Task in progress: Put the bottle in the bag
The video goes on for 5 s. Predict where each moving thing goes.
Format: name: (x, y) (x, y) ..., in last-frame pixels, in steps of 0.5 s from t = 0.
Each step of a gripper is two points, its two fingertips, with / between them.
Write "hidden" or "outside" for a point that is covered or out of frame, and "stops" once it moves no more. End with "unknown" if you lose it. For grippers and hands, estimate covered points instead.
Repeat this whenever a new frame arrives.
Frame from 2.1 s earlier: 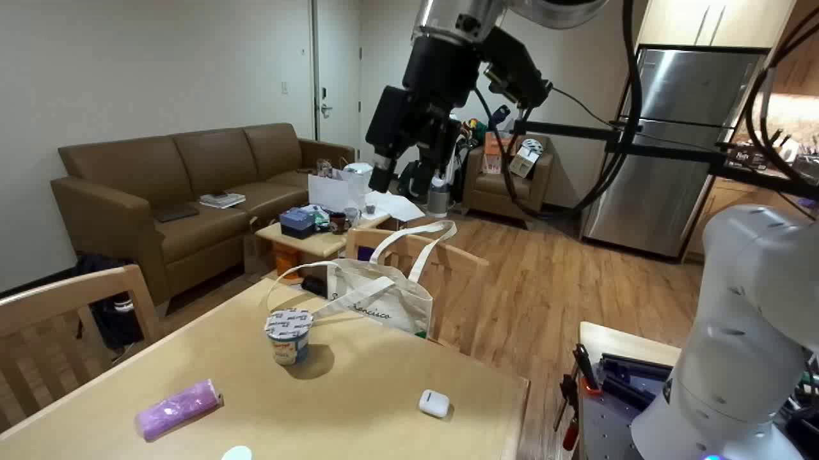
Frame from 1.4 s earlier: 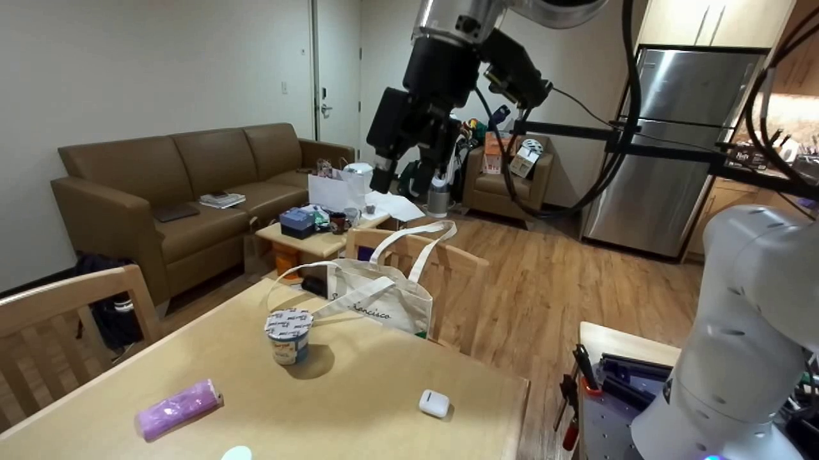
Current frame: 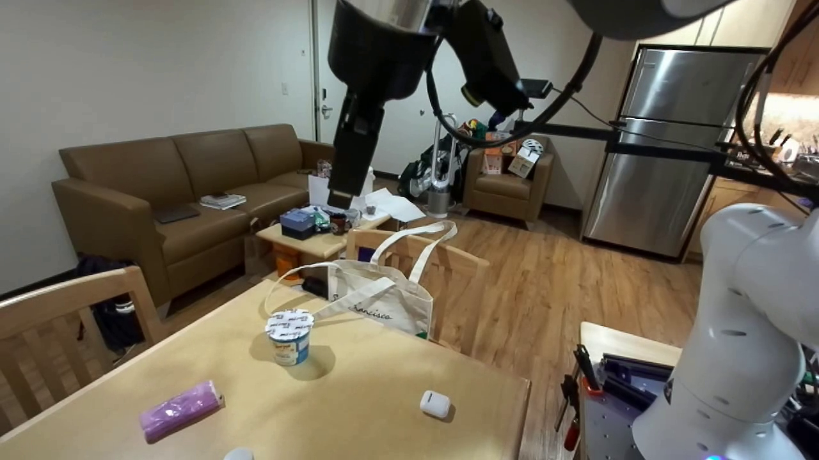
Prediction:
gripper: (352, 147)/(338, 201) (334, 176)/(335, 235) (296, 270)/(307, 339) (344, 279)/(343, 353) (316, 383)/outside (229, 452)/outside (251, 408)/outside (270, 398)/outside (259, 397)/outside (241, 414)/outside (254, 408)/outside

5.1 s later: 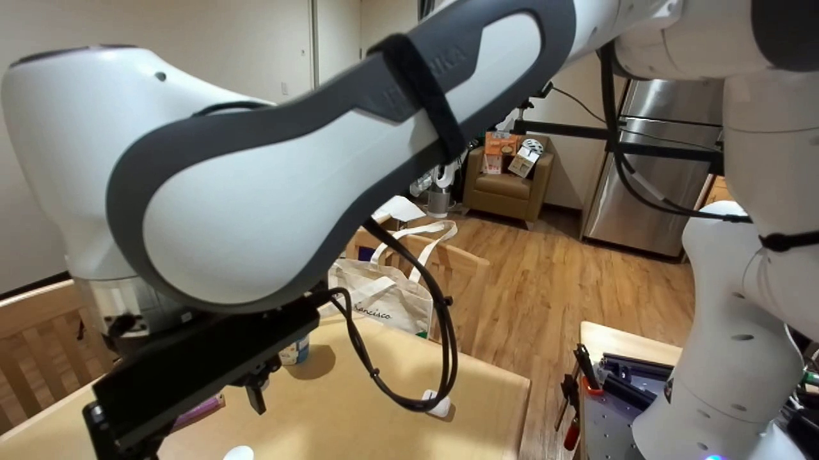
gripper: (257, 411)/outside (261, 412)/outside (246, 412)/outside (264, 412)/outside (277, 409)/outside (271, 433)/outside outside (264, 452)/outside (258, 434)/outside (243, 455)/outside outside

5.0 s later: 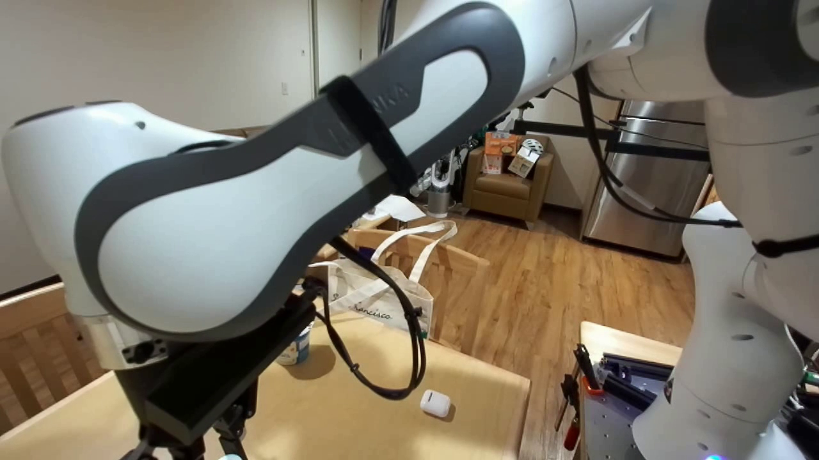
clear tea bottle with white cap: (230, 459) (239, 453) (254, 417) (272, 374) (289, 331) (304, 292) (314, 258) (291, 258) (289, 254) (316, 224) (335, 224)
gripper: outside (239, 438)/outside (265, 378)/(239, 392) (288, 323)/(263, 325) (313, 275)/(292, 273) (336, 226)/(319, 222) (329, 224)/(312, 219) (312, 220)/(294, 215) (312, 218)/(293, 212) (333, 191)/(318, 188) (348, 197)/(335, 198)

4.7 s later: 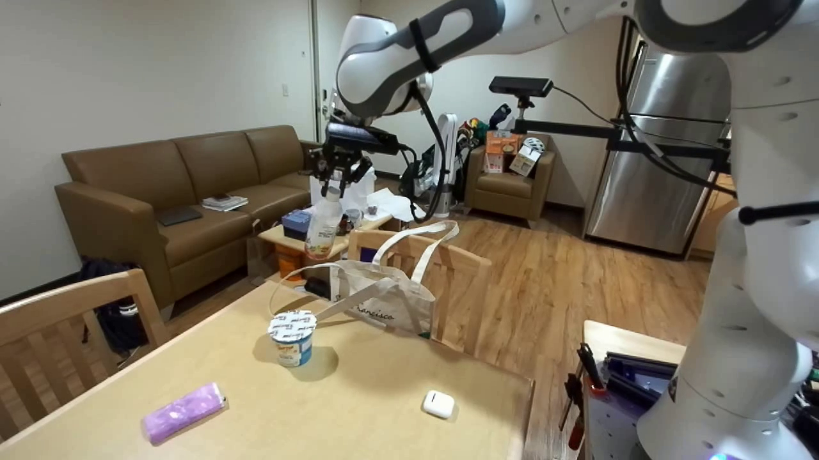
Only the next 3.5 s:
clear tea bottle with white cap: (324, 225) (346, 225) (369, 239) hidden hidden hidden hidden hidden
gripper: (339, 196)/(325, 195) (357, 197)/(344, 198) (376, 211)/(365, 213) (382, 232)/(371, 235) (385, 239)/(372, 244) (394, 226)/(367, 235) (366, 207)/(335, 211) (325, 189)/(293, 194)

